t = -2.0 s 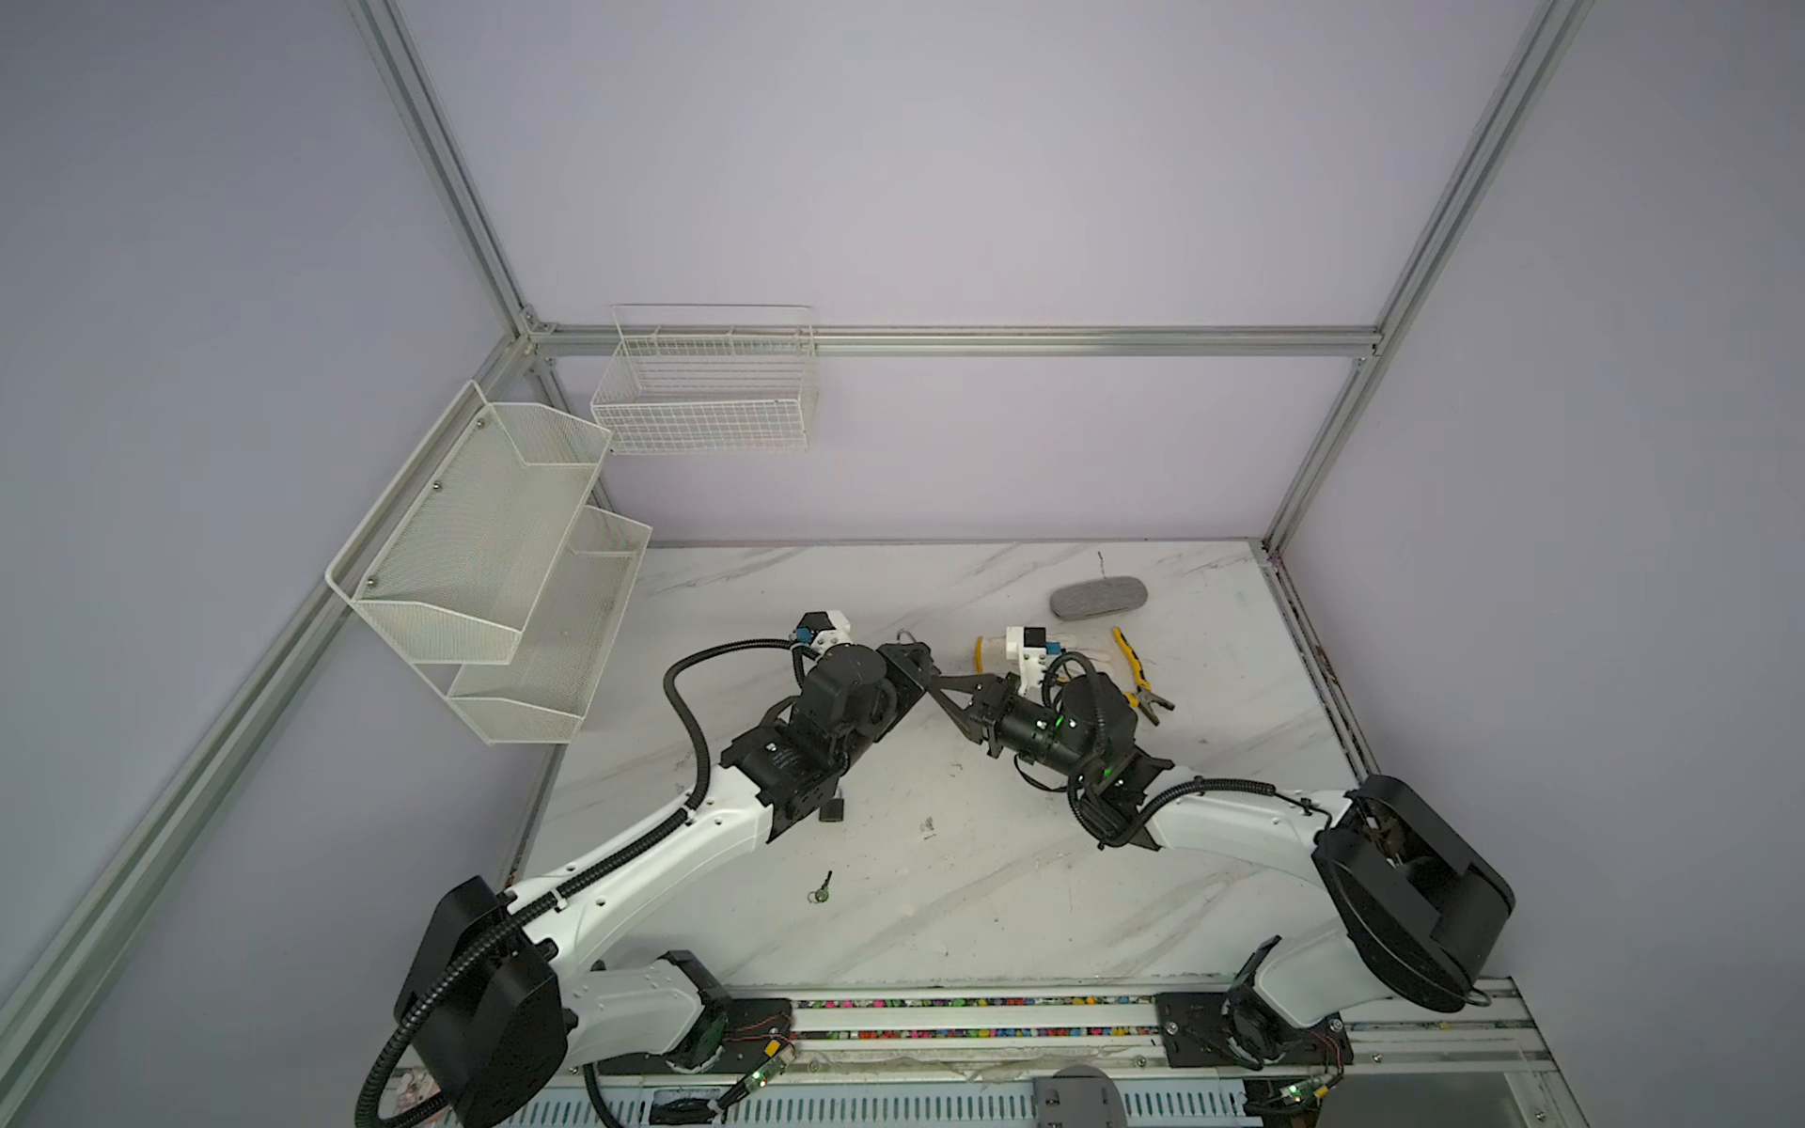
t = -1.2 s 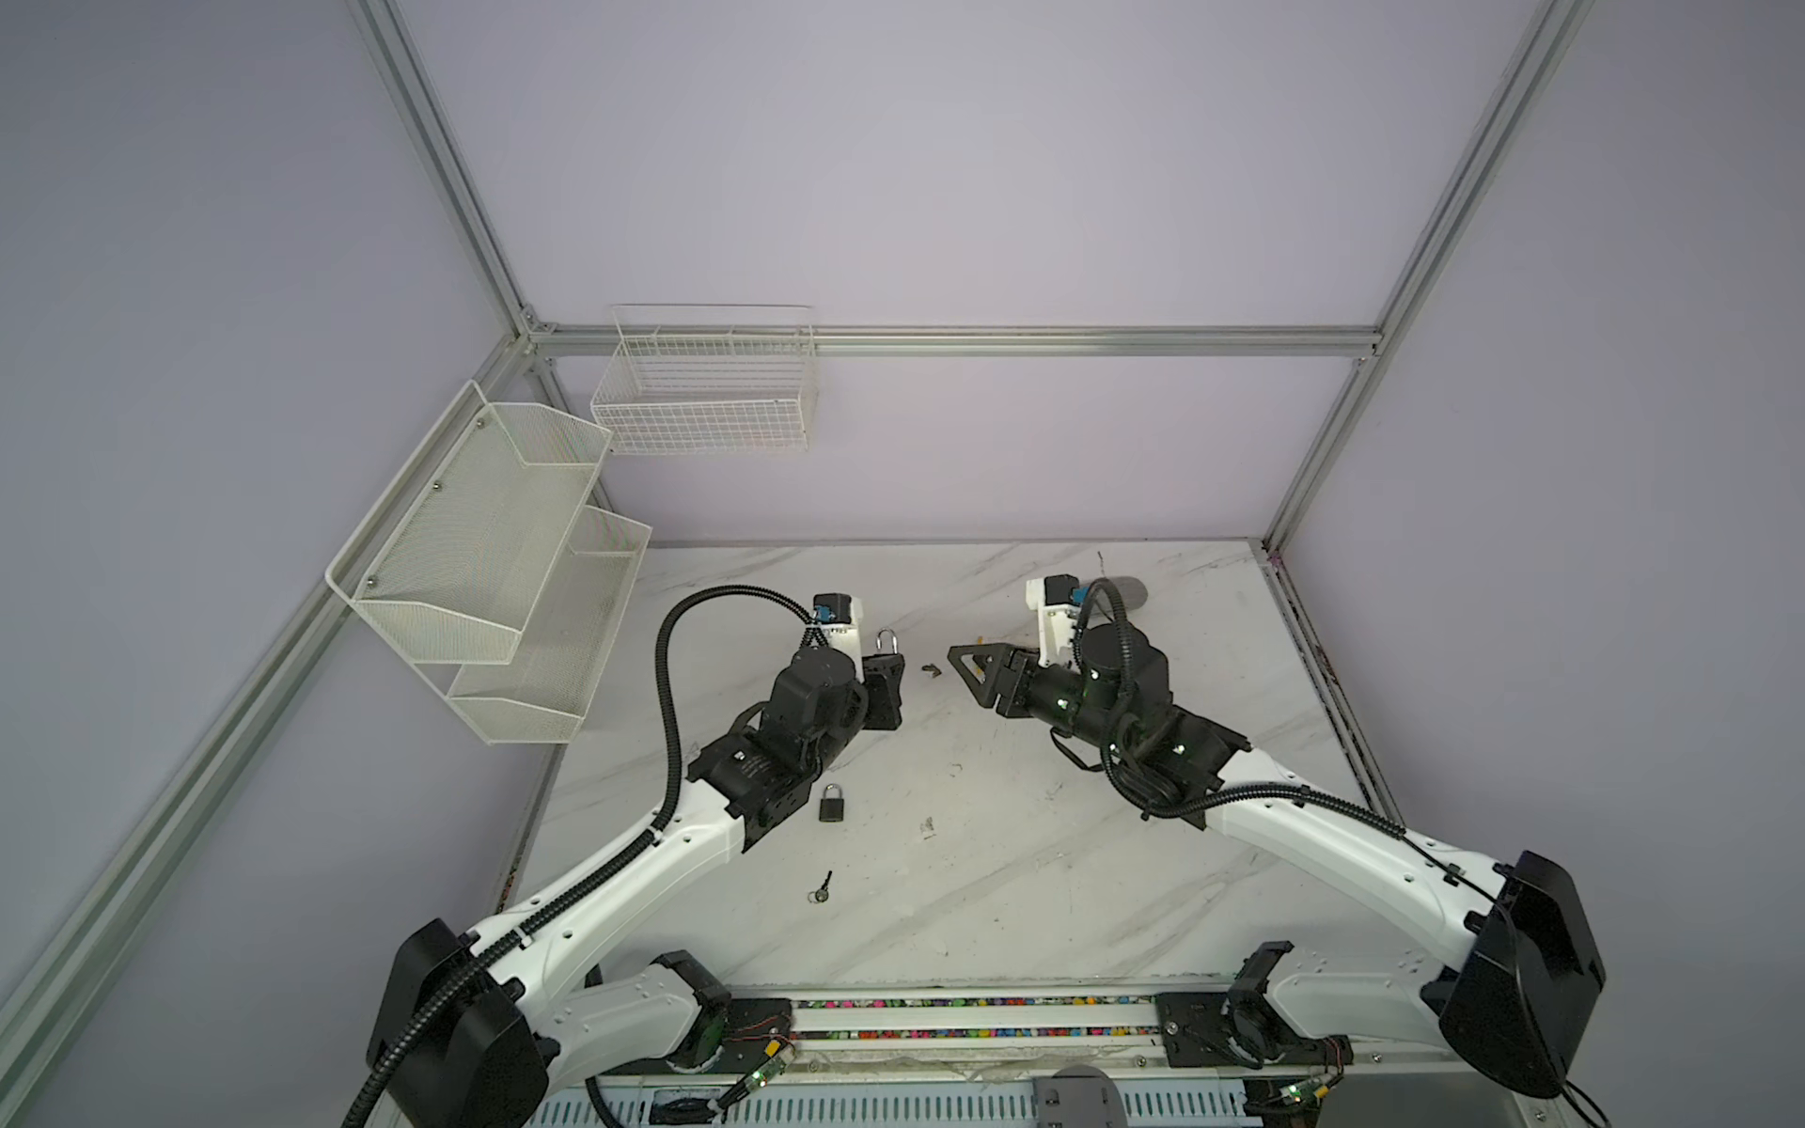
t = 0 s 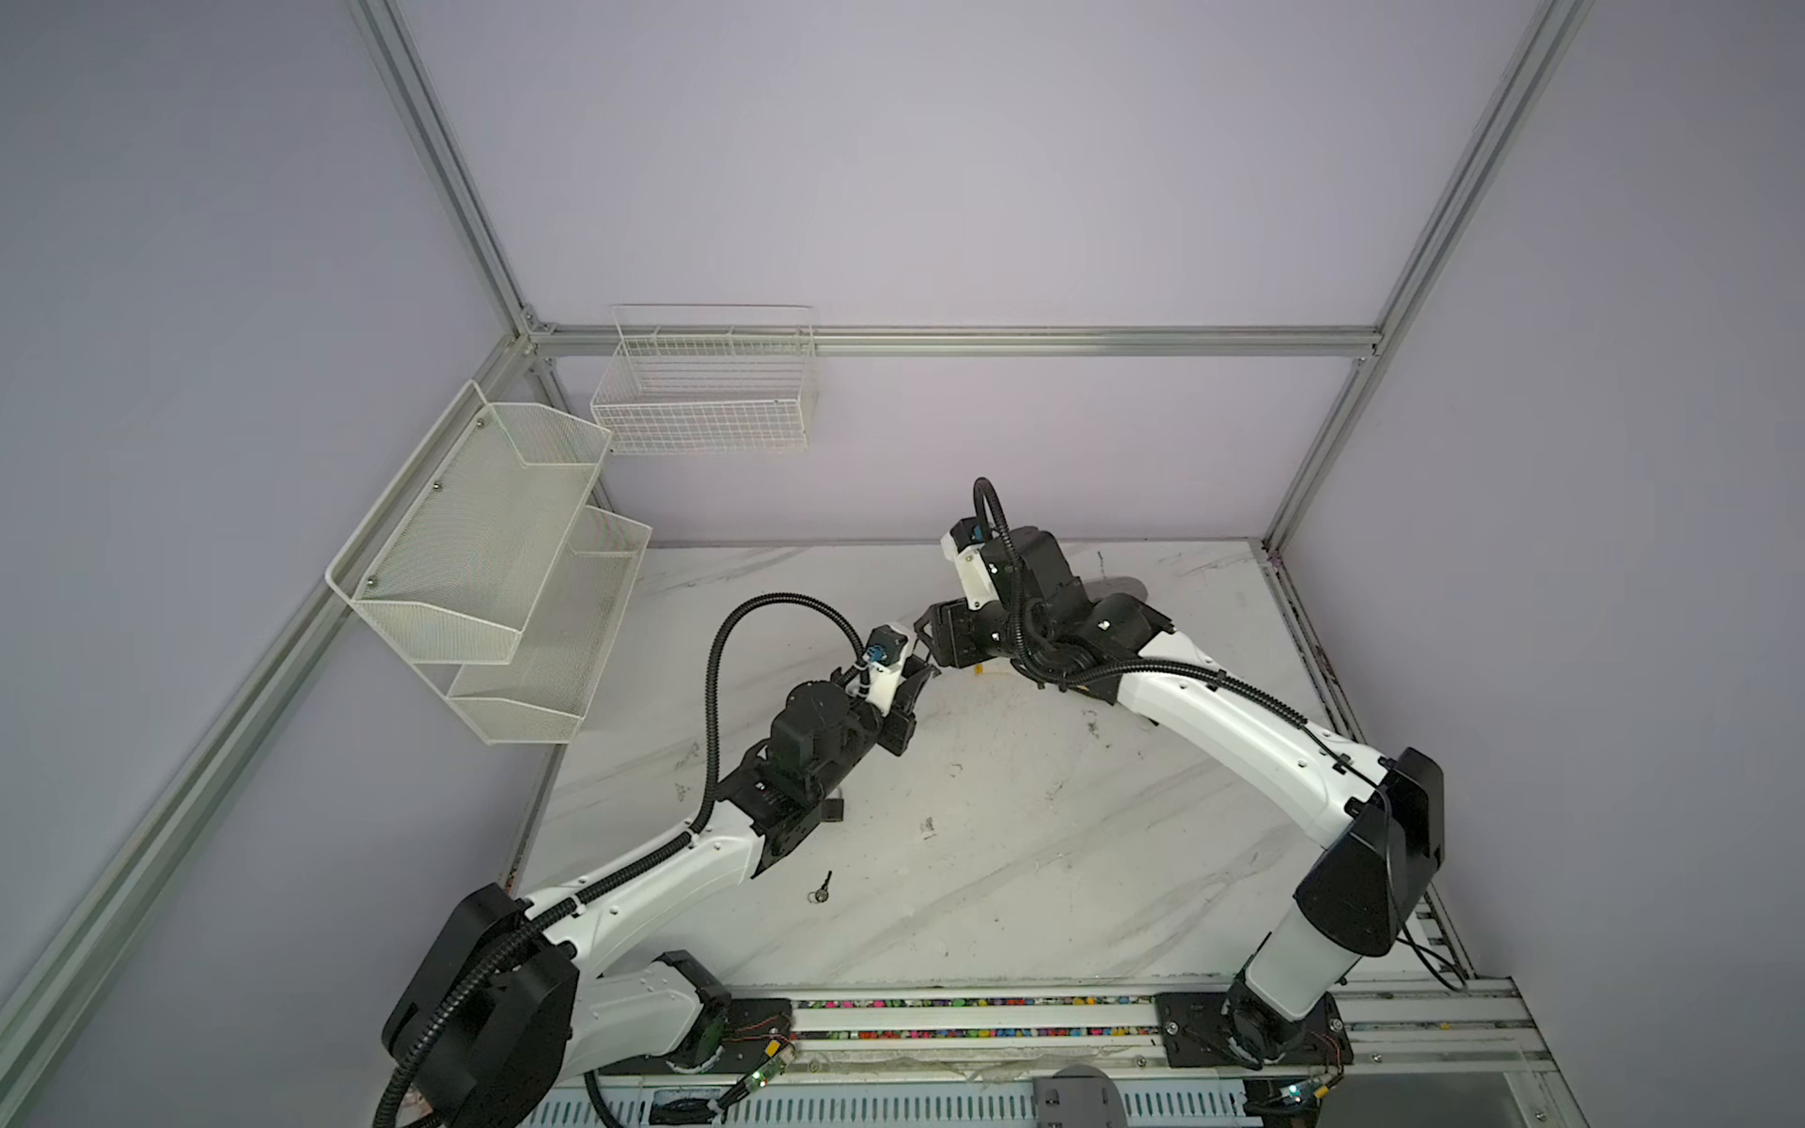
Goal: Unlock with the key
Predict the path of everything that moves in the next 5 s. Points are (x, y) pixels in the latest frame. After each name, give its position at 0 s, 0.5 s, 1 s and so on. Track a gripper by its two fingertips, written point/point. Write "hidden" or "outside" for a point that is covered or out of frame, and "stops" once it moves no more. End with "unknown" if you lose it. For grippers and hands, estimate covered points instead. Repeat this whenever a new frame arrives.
robot's left gripper: (907, 657)/(926, 669) (907, 655)/(927, 668) (906, 656)/(925, 668) (904, 656)/(923, 668) (907, 654)/(926, 667) (907, 652)/(927, 665) (903, 645)/(923, 657) (877, 684)/(897, 692) (853, 699)/(873, 701) stops
robot's right gripper: (916, 628)/(954, 618) (922, 629)/(961, 617) (928, 626)/(972, 614) (941, 634)/(985, 620) (948, 618)/(995, 604) (927, 624)/(974, 611) (940, 639)/(986, 627) (973, 639)/(1022, 626) (970, 686)/(1013, 678) stops

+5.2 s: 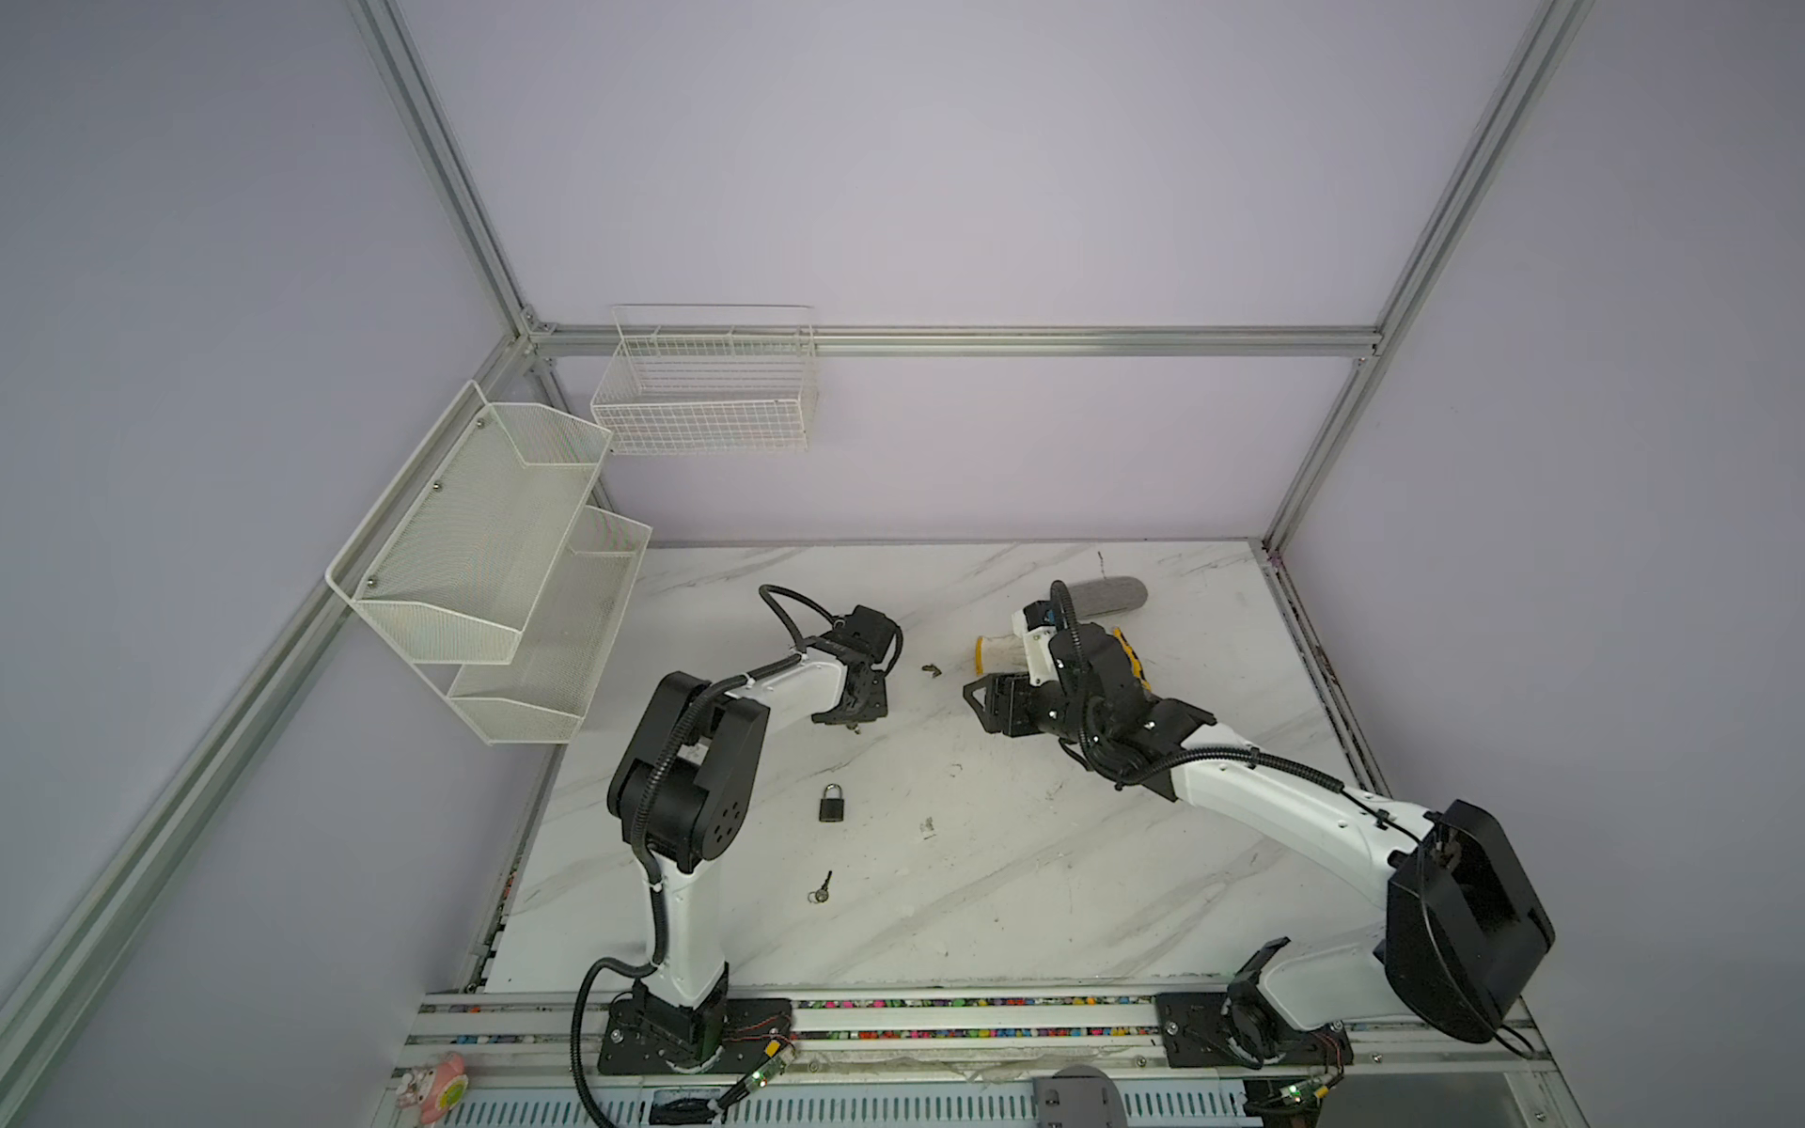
robot's left gripper: (842, 707)/(861, 705) (813, 677)/(865, 666) (755, 703)/(827, 680) (708, 754)/(782, 719) (682, 775)/(755, 732) stops
robot's right gripper: (964, 692)/(1005, 688) (927, 715)/(970, 703) (871, 802)/(916, 779) (816, 866)/(861, 834) (793, 892)/(838, 855) (800, 898)/(843, 859) (835, 893)/(882, 855) (848, 877)/(894, 841) (834, 889)/(864, 866) (837, 883)/(857, 869) (842, 876)/(856, 867)

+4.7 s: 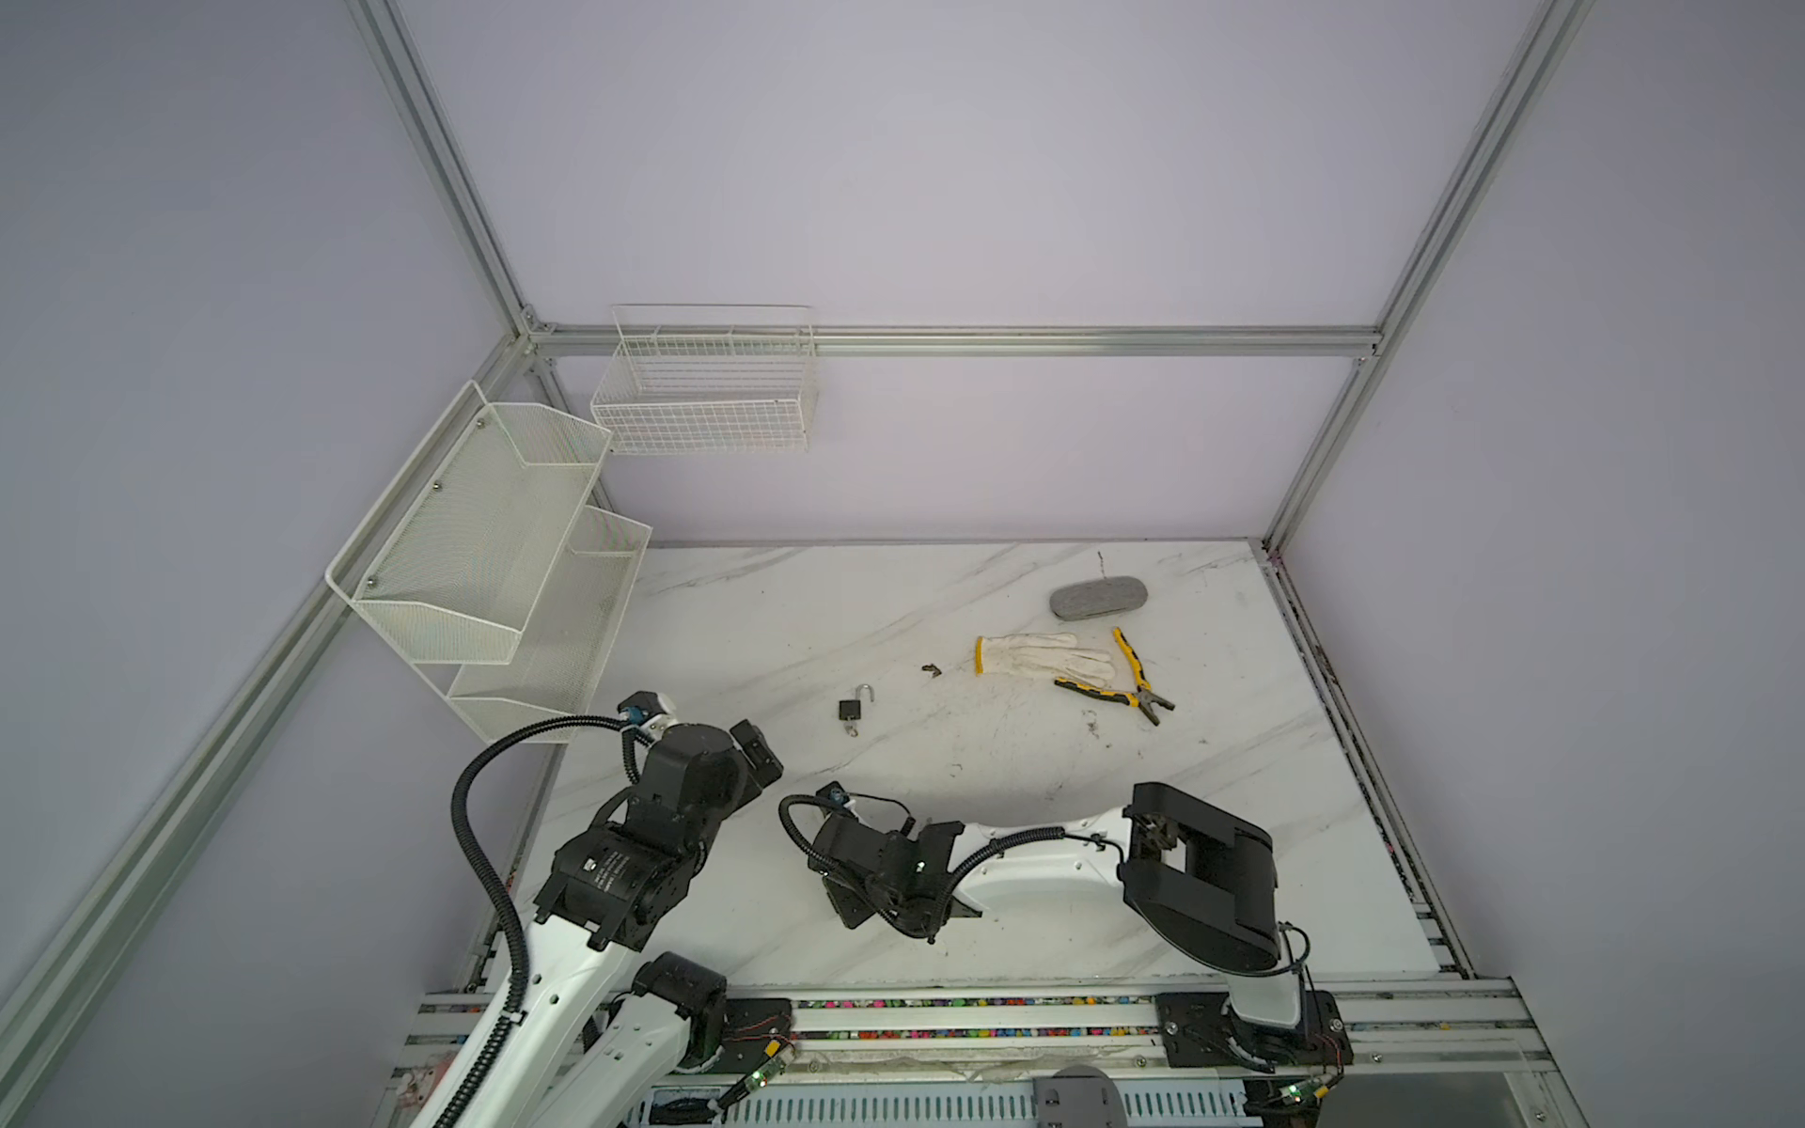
robot's left gripper: (689, 778)/(759, 733) (690, 777)/(761, 732) (691, 777)/(762, 732) (697, 773)/(767, 729) (703, 770)/(772, 726) (705, 769)/(773, 726) (706, 768)/(774, 725) (706, 768)/(774, 725) (706, 768)/(774, 724) (732, 760)/(791, 713) (803, 733)/(845, 697)
robot's right gripper: (837, 879)/(855, 867) (843, 879)/(855, 870) (845, 882)/(852, 878) (844, 883)/(846, 882) (855, 867)/(857, 865) (862, 865)/(864, 864) (865, 870)/(868, 869) (862, 877)/(869, 871) (862, 880)/(866, 876) (872, 851)/(875, 850) (880, 784)/(881, 783)

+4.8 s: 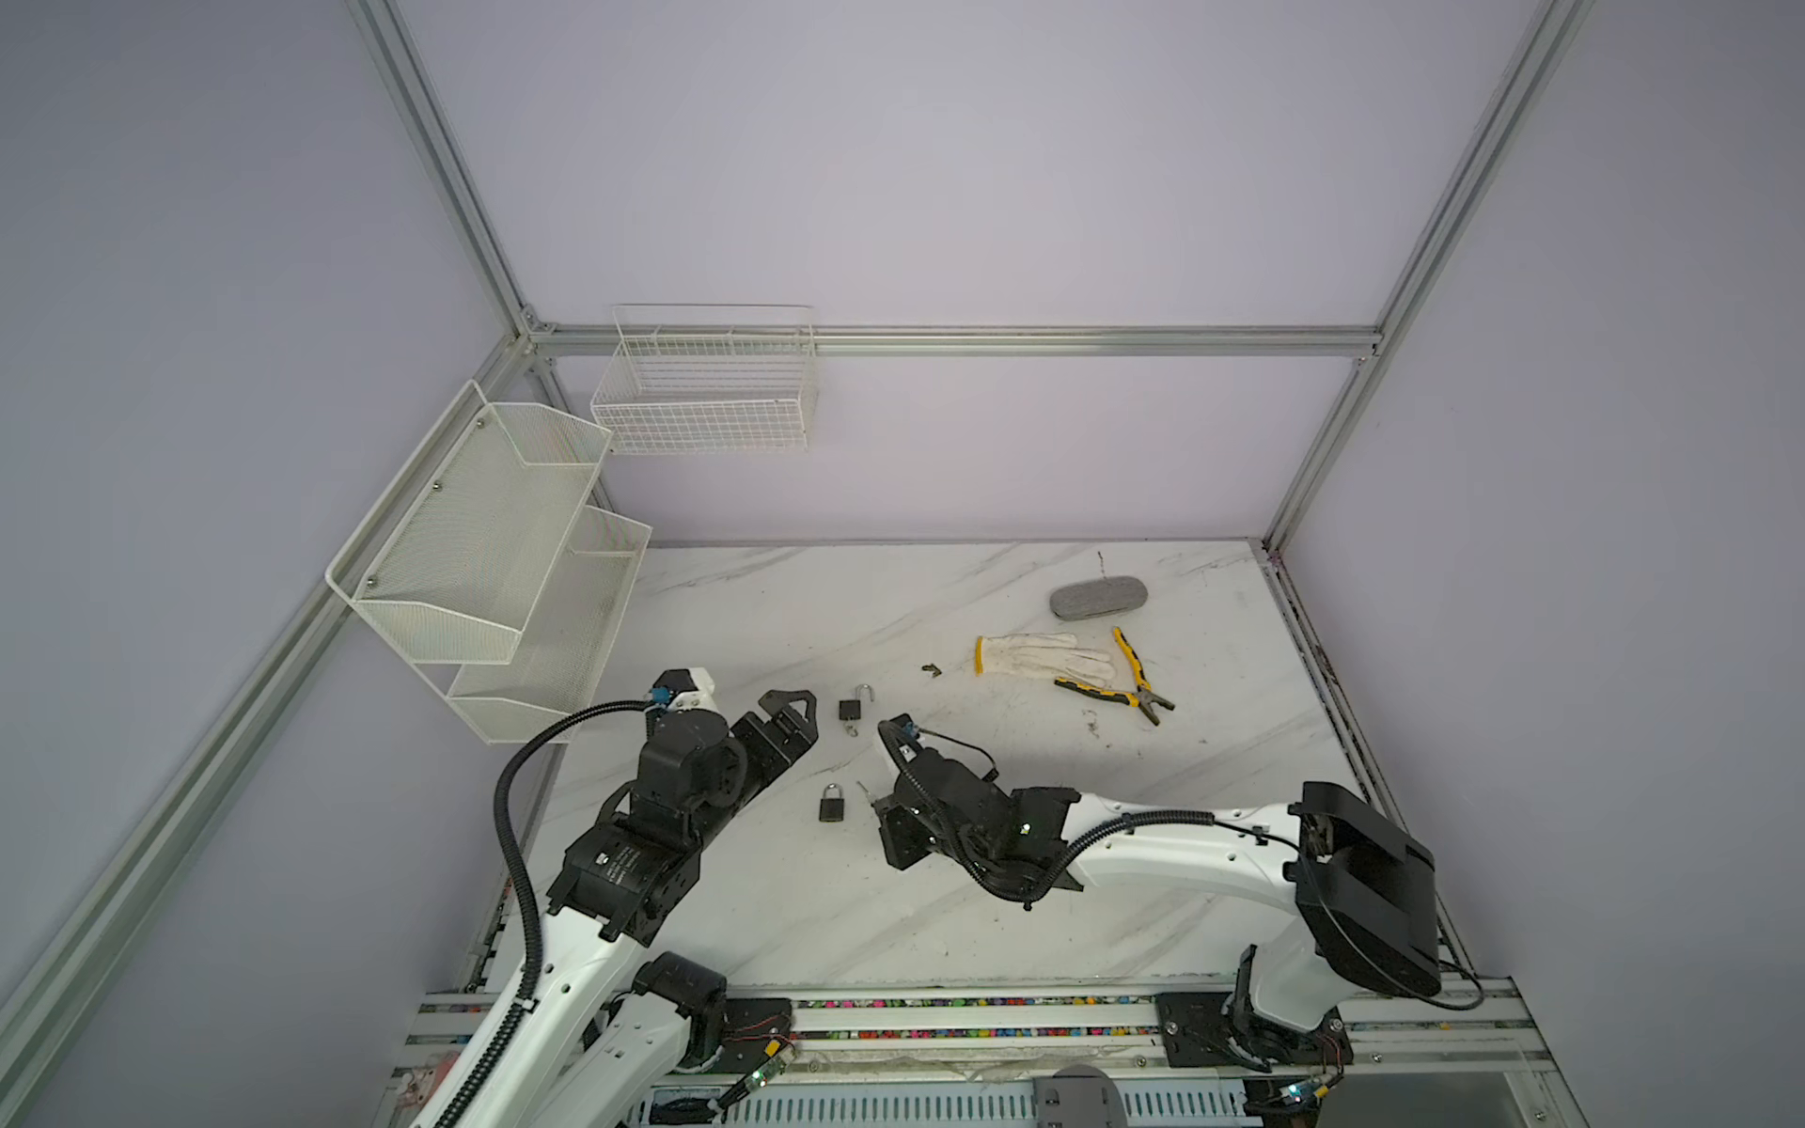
small key with ring: (869, 798) (875, 767) (879, 742) (872, 746) (874, 743) (913, 710) (923, 697) (919, 695) (924, 694) (932, 694) (939, 694)
robot's left gripper: (766, 741)/(814, 697) (840, 733)/(878, 707) (863, 740)/(893, 723) (872, 726)/(883, 720) (874, 721)/(876, 720) (893, 693)/(895, 693) (923, 677)/(925, 678) (936, 671)/(938, 672) (942, 667)/(944, 668) (943, 663)/(946, 665) (878, 665)/(925, 675)
robot's right gripper: (878, 806)/(880, 806) (882, 766)/(884, 765) (881, 753)/(883, 752) (878, 757)/(879, 756) (870, 757)/(885, 751) (914, 702)/(934, 695) (927, 712)/(935, 706) stops

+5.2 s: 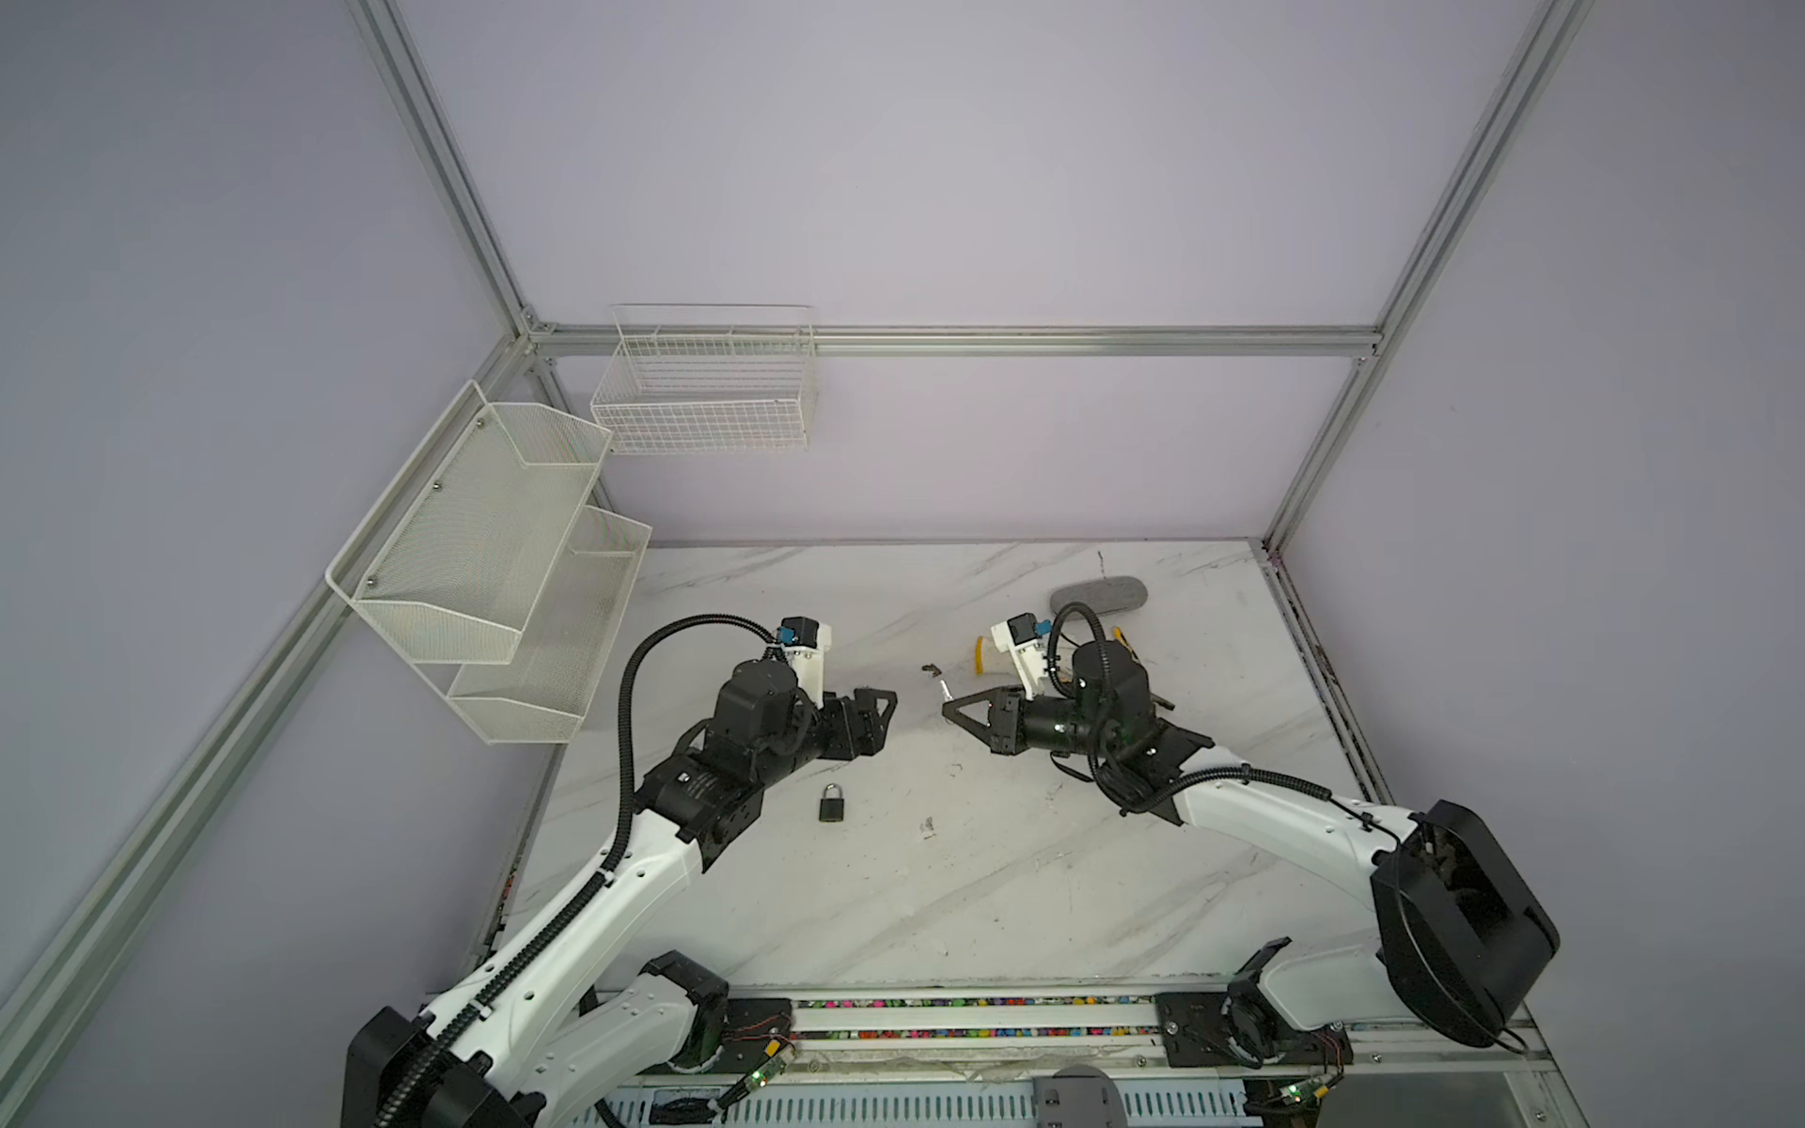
small key with ring: (942, 694) (938, 734) (942, 739) (940, 739) (939, 741) (937, 742) (936, 739) (938, 745) (927, 772) (901, 782) (896, 783)
robot's left gripper: (837, 697)/(895, 698) (807, 790)/(869, 786) (815, 812)/(864, 811) (820, 814)/(860, 811) (822, 812)/(855, 808) (821, 812)/(847, 809) (822, 811)/(844, 809) (830, 792)/(851, 787) (863, 756)/(884, 750) (879, 750)/(900, 743) (879, 750)/(900, 743)
robot's right gripper: (944, 711)/(946, 710) (941, 749)/(943, 749) (941, 752)/(944, 752) (941, 752)/(943, 752) (940, 753)/(941, 753) (939, 754)/(941, 754) (937, 751)/(939, 751) (941, 753)/(944, 753) (922, 788)/(924, 789) (900, 790)/(902, 790) (895, 793)/(897, 794)

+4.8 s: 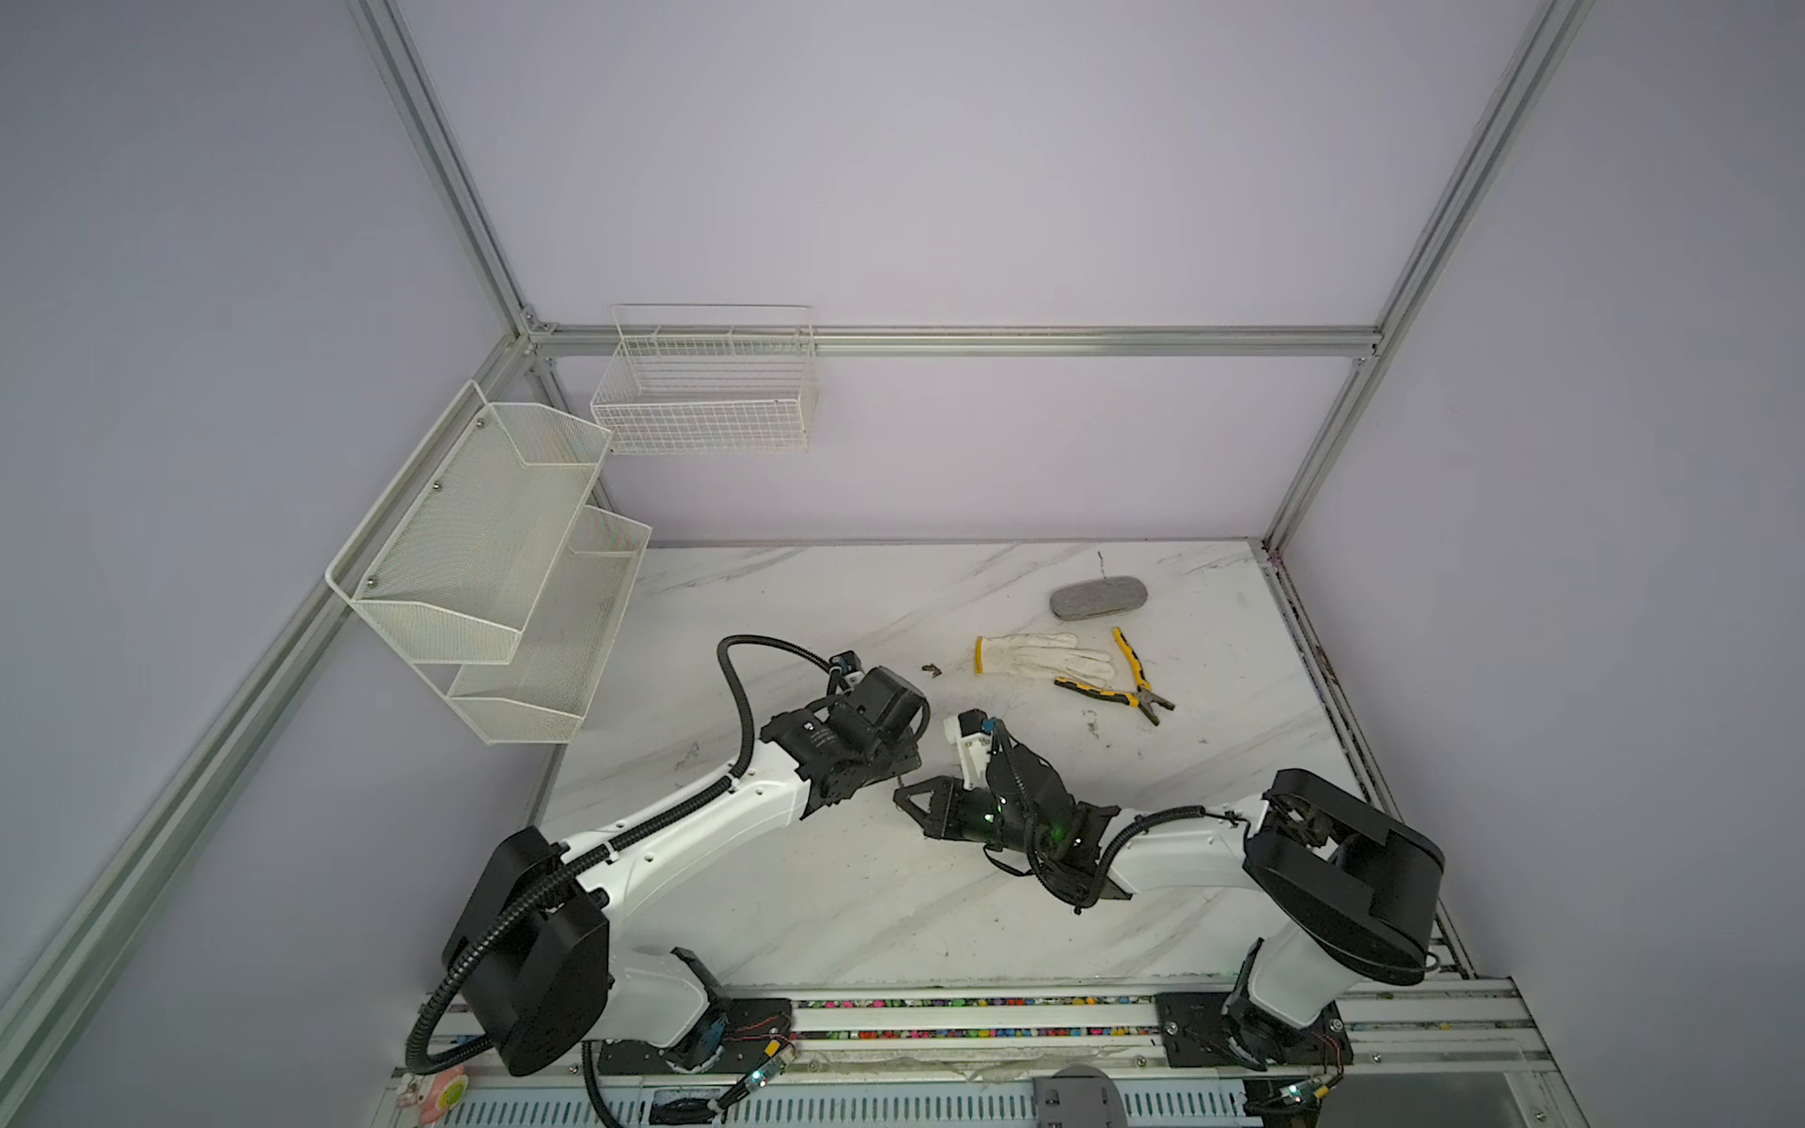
robot's right gripper: (896, 796)/(898, 797) (892, 792)/(894, 792) (891, 784)/(893, 784) (896, 776)/(898, 777) (894, 775)/(896, 775) (898, 774)/(901, 775) (893, 768)/(895, 768) (893, 772)/(894, 772) (899, 771)/(901, 771) (890, 765)/(892, 765) (884, 751)/(886, 751)

